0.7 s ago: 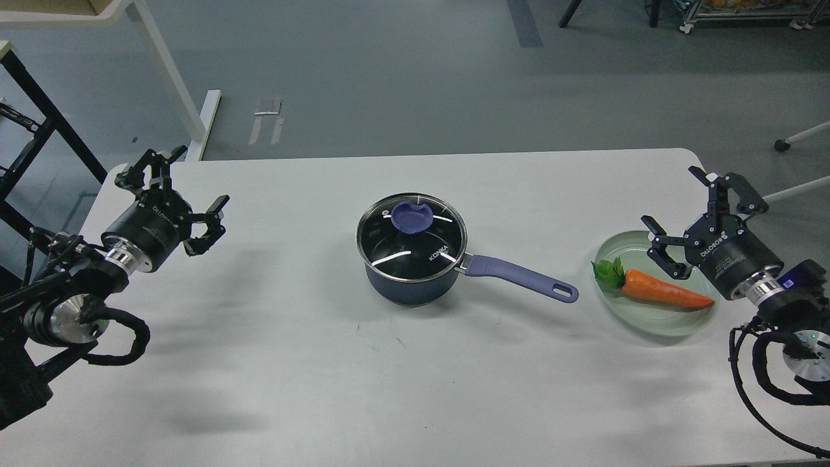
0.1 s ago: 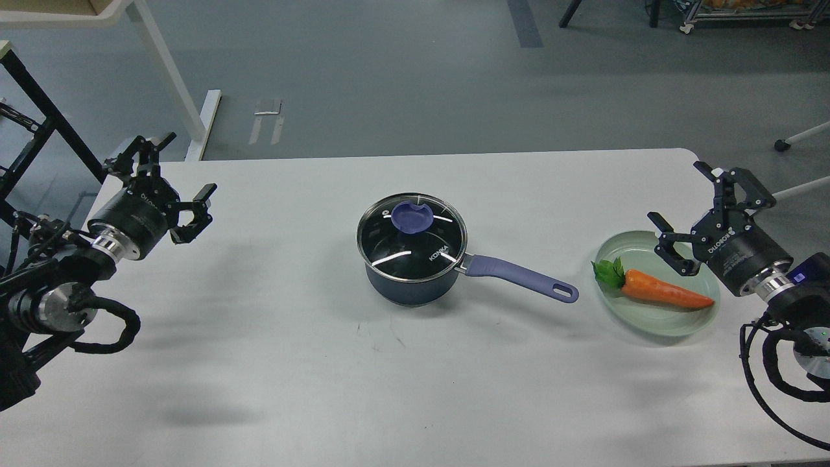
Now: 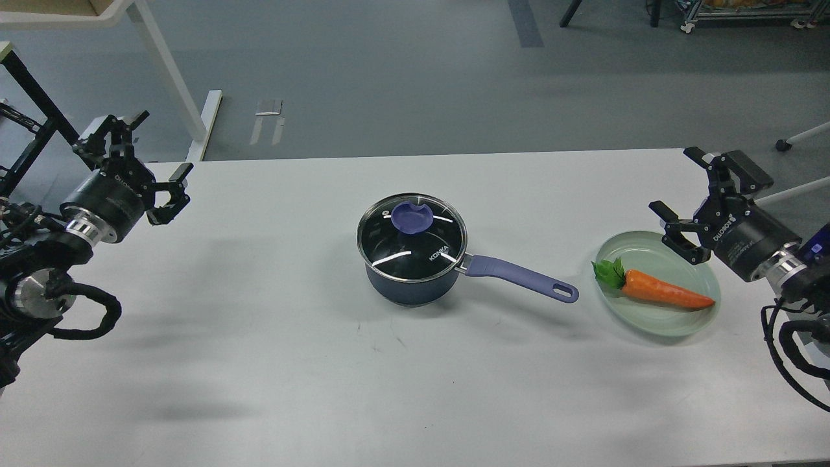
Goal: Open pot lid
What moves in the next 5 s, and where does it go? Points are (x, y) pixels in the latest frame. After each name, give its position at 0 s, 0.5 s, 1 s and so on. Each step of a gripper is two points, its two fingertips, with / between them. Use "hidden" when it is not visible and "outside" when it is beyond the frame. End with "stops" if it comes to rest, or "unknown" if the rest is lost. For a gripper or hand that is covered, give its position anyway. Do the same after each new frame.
robot's left gripper: (144, 118)/(186, 165) (146, 91)/(187, 141) (143, 83)/(185, 134) (149, 83)/(190, 134) (153, 83)/(194, 134) (184, 80)/(214, 132) (354, 149)/(326, 147) (437, 222)/(411, 176) (445, 229)/(419, 186) (436, 242)/(411, 201) (433, 231)/(421, 211)
robot's right gripper: (688, 154)/(653, 203) (579, 192)/(606, 194) (532, 280)/(553, 239) (521, 289)/(533, 260) (513, 296)/(524, 270) (510, 289)/(518, 273) stops

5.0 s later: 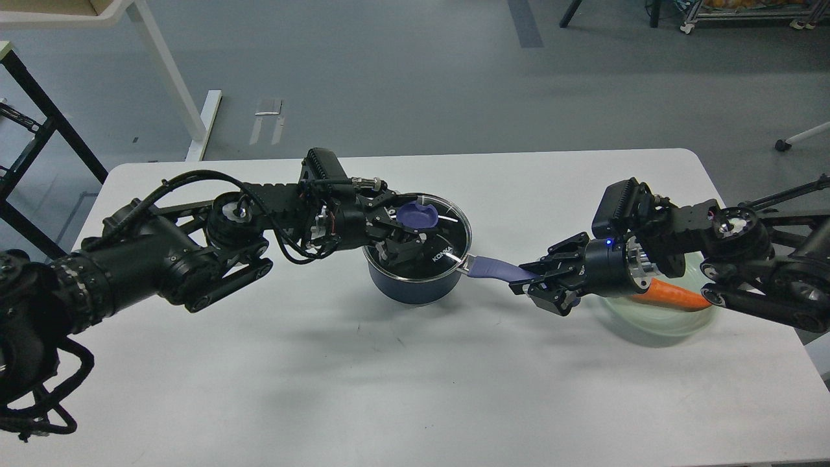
glass pot lid with blue knob: (416, 237) (353, 215) (290, 194) (203, 256) (186, 294) (185, 303) stops
robot's left gripper: (433, 231)/(421, 211) (419, 221)/(408, 201) (309, 179)/(294, 160) (211, 249)/(194, 232) (194, 288)/(175, 272) (195, 301)/(159, 269) (200, 223)/(159, 207) (117, 87)/(134, 140) (96, 72)/(135, 126) (125, 87)/(164, 139) (142, 98)/(181, 148)
robot's right gripper: (513, 288)/(520, 273) (515, 289)/(522, 275) (515, 294)/(523, 279) (515, 293)/(523, 278) (515, 293)/(523, 278) (515, 293)/(523, 278) (516, 293)/(524, 278) (517, 299)/(533, 270) (553, 188)/(585, 178) (663, 105)/(645, 160) (671, 114)/(632, 167)

